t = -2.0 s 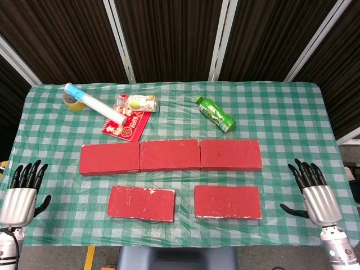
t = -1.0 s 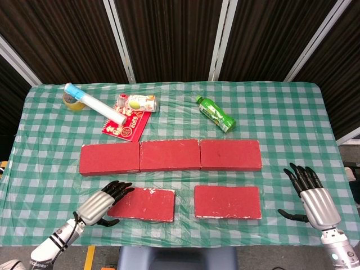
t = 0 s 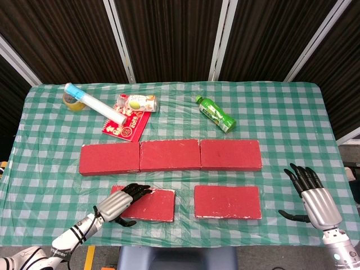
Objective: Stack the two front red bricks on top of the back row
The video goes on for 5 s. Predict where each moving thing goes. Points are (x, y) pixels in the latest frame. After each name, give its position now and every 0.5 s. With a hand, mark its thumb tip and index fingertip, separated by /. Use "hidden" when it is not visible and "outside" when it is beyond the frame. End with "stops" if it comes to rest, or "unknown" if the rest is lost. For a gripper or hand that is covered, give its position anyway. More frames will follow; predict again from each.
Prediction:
red brick: (141, 203) (141, 203) (140, 202) (137, 192) (132, 170) (130, 151) (135, 152) stops
left robot hand: (136, 222)/(152, 191) (136, 221)/(152, 190) (135, 218)/(150, 188) (132, 209)/(146, 176) (126, 188)/(138, 154) (124, 168)/(136, 134) (130, 167)/(143, 136) (131, 167)/(144, 136) (131, 167)/(144, 136) stops

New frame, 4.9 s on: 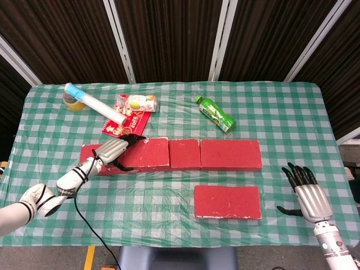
red brick: (227, 202) (227, 202) (227, 202) (227, 202) (227, 202) (227, 202) (227, 201) (220, 166) (217, 143) (212, 145) (206, 149)
left robot hand: (133, 168)/(146, 138) (132, 167)/(145, 137) (132, 167)/(146, 137) (103, 174)/(113, 143) (76, 189)/(82, 158) (68, 197)/(72, 165) (68, 197)/(70, 165) (67, 195)/(69, 163) (64, 191)/(66, 160) stops
right robot hand: (277, 207)/(282, 168) (277, 207)/(282, 168) (276, 207)/(281, 168) (260, 214)/(261, 174) (239, 221)/(235, 182) (229, 221)/(224, 185) (228, 218)/(223, 184) (223, 185)/(217, 148) (220, 159)/(213, 125) (215, 160)/(207, 128) (208, 163)/(200, 132)

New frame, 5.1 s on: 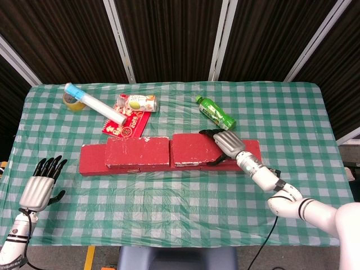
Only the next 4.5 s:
right robot hand: (207, 164)/(199, 132) (205, 164)/(197, 132) (204, 165)/(196, 131) (204, 166)/(196, 132) (211, 165)/(202, 131) (235, 162)/(228, 127) (240, 171)/(234, 143) (238, 175)/(233, 149) (238, 174)/(234, 144) (244, 173)/(240, 137)

